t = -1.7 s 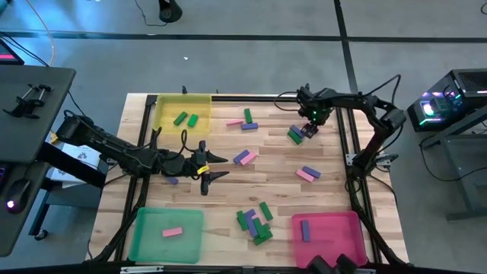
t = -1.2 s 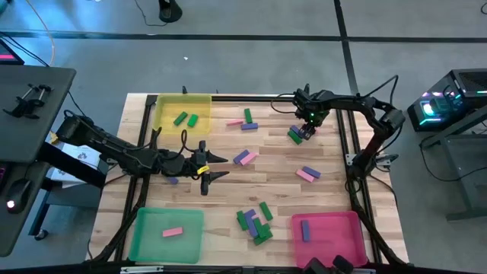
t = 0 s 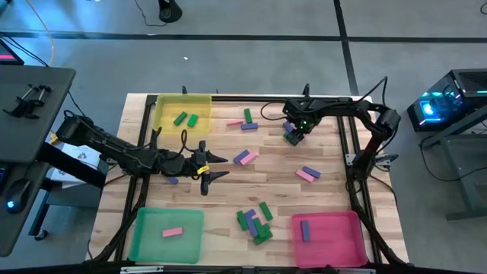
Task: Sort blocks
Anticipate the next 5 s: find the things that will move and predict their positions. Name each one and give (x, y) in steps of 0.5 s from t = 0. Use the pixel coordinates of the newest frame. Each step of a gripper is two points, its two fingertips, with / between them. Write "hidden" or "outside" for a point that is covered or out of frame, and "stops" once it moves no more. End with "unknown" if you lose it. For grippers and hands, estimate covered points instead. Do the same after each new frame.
pink block: hidden hidden hidden (268, 158) (256, 172) (245, 185) (245, 186) (233, 192) (215, 200) hidden hidden
robot's left gripper: (228, 162)/(229, 172) (228, 162)/(229, 172) (228, 162)/(229, 172) (236, 165)/(236, 176) (244, 179)/(243, 190) (245, 179)/(243, 190) (248, 185)/(247, 191) (241, 185)/(241, 190) (197, 223)/(197, 227) (173, 226)/(174, 231) (172, 219)/(173, 227)
robot's right gripper: (299, 138)/(304, 133) (302, 138)/(304, 136) (307, 131)/(309, 129) (265, 160)/(266, 157) (244, 186)/(245, 183) (243, 187)/(244, 184) (243, 187)/(244, 184) (245, 191)/(247, 182) (247, 192)/(248, 183) (249, 195)/(250, 187) (248, 195)/(249, 187)

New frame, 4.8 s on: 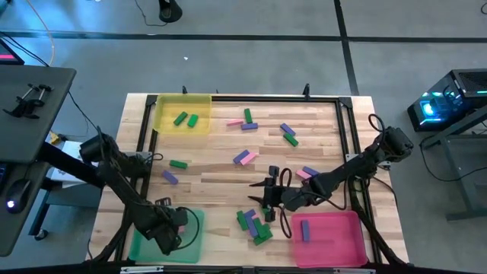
green block: (178, 164) hidden hidden hidden hidden (178, 164) (178, 164) hidden hidden (188, 114) (188, 115)
robot's left gripper: (173, 221)/(174, 228) (178, 221)/(179, 229) (205, 172)/(207, 180) (192, 147)/(196, 157) (181, 151)/(182, 163) (180, 157)/(180, 168) (186, 162)/(186, 164) (210, 149)/(210, 152) (193, 113)/(194, 116) (186, 111)/(187, 114) (188, 111)/(190, 116)
robot's right gripper: (249, 195)/(249, 187) (249, 196)/(250, 187) (268, 197)/(269, 188) (275, 197)/(277, 188) stops

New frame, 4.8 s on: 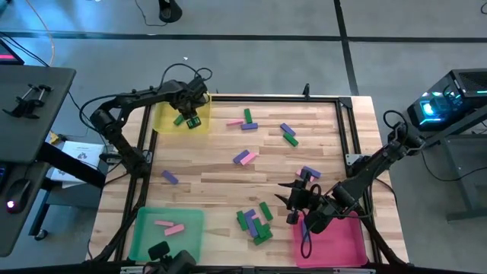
blue block: (251, 226) (251, 226) (251, 226) (251, 226) (251, 226) (251, 225) (250, 220) (249, 215) hidden hidden hidden
robot's left gripper: (188, 111)/(190, 114) (183, 108)/(188, 115) (189, 112)/(193, 119) (219, 138)/(221, 147) (232, 174)/(233, 183) stops
robot's right gripper: (275, 193)/(278, 185) (275, 193)/(278, 185) (275, 193)/(278, 185) (271, 194)/(274, 186) (258, 202)/(259, 194) (252, 227)/(250, 218) (252, 230)/(245, 216) (246, 205)/(244, 190) (247, 192)/(252, 179) (252, 190)/(257, 181) (262, 195)/(263, 192)

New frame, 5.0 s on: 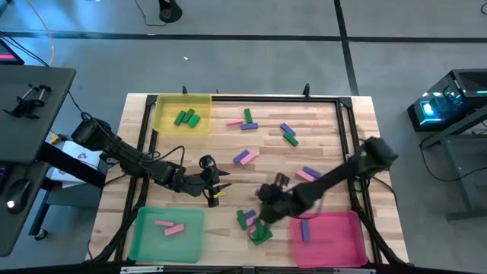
blue block: hidden (297, 236) (305, 233) (314, 230) (315, 228) hidden hidden hidden hidden hidden hidden
robot's left gripper: (230, 175)/(231, 183) (230, 175)/(231, 183) (230, 174)/(232, 183) (232, 175)/(234, 184) (232, 175)/(234, 184) (232, 175)/(234, 184) (236, 190)/(235, 199) (239, 209)/(232, 217) (250, 212)/(239, 222) (244, 212)/(237, 218) (240, 212)/(238, 216)
robot's right gripper: (262, 195)/(263, 192) (294, 235)/(295, 231) (318, 240)/(321, 238) (315, 229)/(318, 227) (312, 223)/(318, 221) (309, 225)/(318, 219) (283, 231)/(287, 220) (275, 225)/(278, 213) stops

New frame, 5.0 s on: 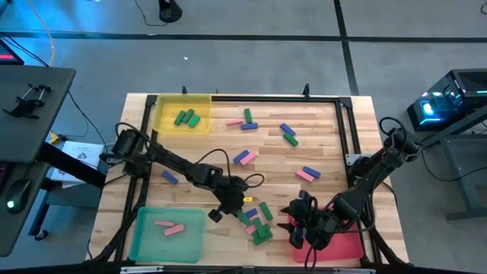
green block: (243, 218) (234, 183) (196, 113) (187, 114) (184, 116) stops
pink block: (248, 158) (248, 158) (248, 158) (248, 158) (248, 158) (248, 158) (248, 158) (248, 159) (247, 166) (249, 189) (245, 192)
robot's left gripper: (240, 212)/(238, 216) (230, 177)/(229, 181) (190, 119)/(193, 121) (179, 120)/(182, 121) (176, 109)/(184, 114) (181, 119)/(188, 124) (204, 148)/(204, 156) (207, 160)/(206, 170) (208, 162)/(209, 172) (221, 176)/(220, 188) (235, 185)/(234, 198)
robot's right gripper: (278, 223)/(281, 211) (277, 221)/(281, 210) (278, 220)/(281, 208) (277, 219)/(281, 207) (277, 214)/(281, 202) (271, 195)/(275, 185) (257, 159)/(258, 149) (252, 160)/(251, 151) (255, 169)/(255, 166) (247, 192)/(247, 188) (241, 200)/(241, 196)

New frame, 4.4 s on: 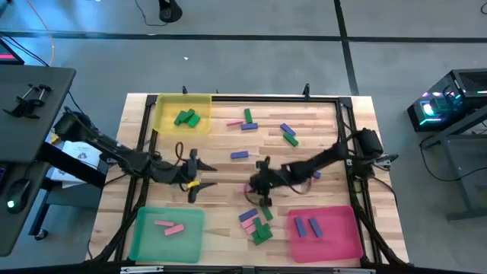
pink block: (250, 188) (246, 192) (242, 195) (239, 199) (234, 203) (219, 212) hidden (177, 247) stops
robot's left gripper: (218, 172)/(218, 184) (232, 182)/(232, 195) (239, 193)/(237, 208) (239, 193)/(237, 207) (239, 204)/(238, 209) (215, 209)/(215, 214) (179, 242)/(180, 246) (179, 239)/(180, 249) (177, 228)/(178, 239) (232, 197)/(230, 210) (258, 205)/(255, 217)
robot's right gripper: (249, 190)/(249, 186) (244, 201)/(244, 197) (239, 202)/(239, 198) (239, 200)/(239, 195) (239, 206)/(239, 200) (239, 209)/(239, 195) (239, 210)/(239, 196) (239, 210)/(239, 196) (239, 210)/(239, 196) (246, 212)/(246, 197) (270, 220)/(270, 206)

